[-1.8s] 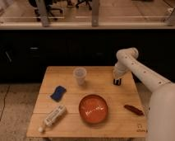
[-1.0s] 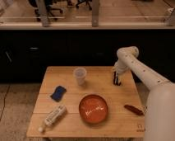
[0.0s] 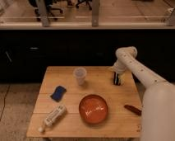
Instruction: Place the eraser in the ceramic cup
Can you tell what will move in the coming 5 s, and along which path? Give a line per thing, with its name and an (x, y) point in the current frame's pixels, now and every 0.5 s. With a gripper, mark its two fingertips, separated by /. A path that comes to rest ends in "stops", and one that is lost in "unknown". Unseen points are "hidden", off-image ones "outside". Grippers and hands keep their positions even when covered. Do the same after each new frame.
black and white eraser: (117, 78) (117, 78) (117, 78) (117, 78) (116, 78) (116, 78) (116, 78) (115, 78) (114, 78) (114, 79) (113, 80)
robot's right gripper: (120, 83)/(109, 72) (122, 82)/(110, 72) (123, 82)/(111, 73) (122, 82)/(111, 73) (119, 80)/(114, 76) (117, 78)/(116, 77) (116, 77)/(116, 77) (116, 77)/(115, 76) (115, 77)/(114, 76) (114, 78)/(113, 77) (113, 79)/(113, 78)

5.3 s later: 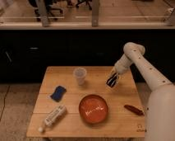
black and white eraser: (112, 80) (109, 82) (105, 81) (102, 80) (98, 79) (95, 78) (91, 77) (88, 75) (84, 74) (80, 73) (75, 72)
robot's right gripper: (112, 79)/(112, 79) (110, 81)/(109, 80) (105, 80)/(105, 80) (102, 79)/(102, 78) (99, 78)/(99, 77) (95, 76)/(95, 75) (91, 75)/(91, 74) (88, 74)/(87, 73) (84, 73)/(83, 72) (79, 71)/(79, 70) (75, 70)/(74, 69)

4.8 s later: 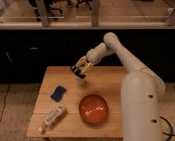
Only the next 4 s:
black and white eraser: (78, 72) (72, 72) (73, 70) (75, 69) (76, 70) (78, 71) stops
robot's right gripper: (77, 70)/(77, 69) (71, 70)/(71, 69) (72, 68)/(71, 67) (75, 66)/(75, 66) (77, 68)/(77, 67) (78, 69)/(77, 68) (78, 69)/(77, 68) (79, 71)/(76, 66) (82, 74)/(75, 63)

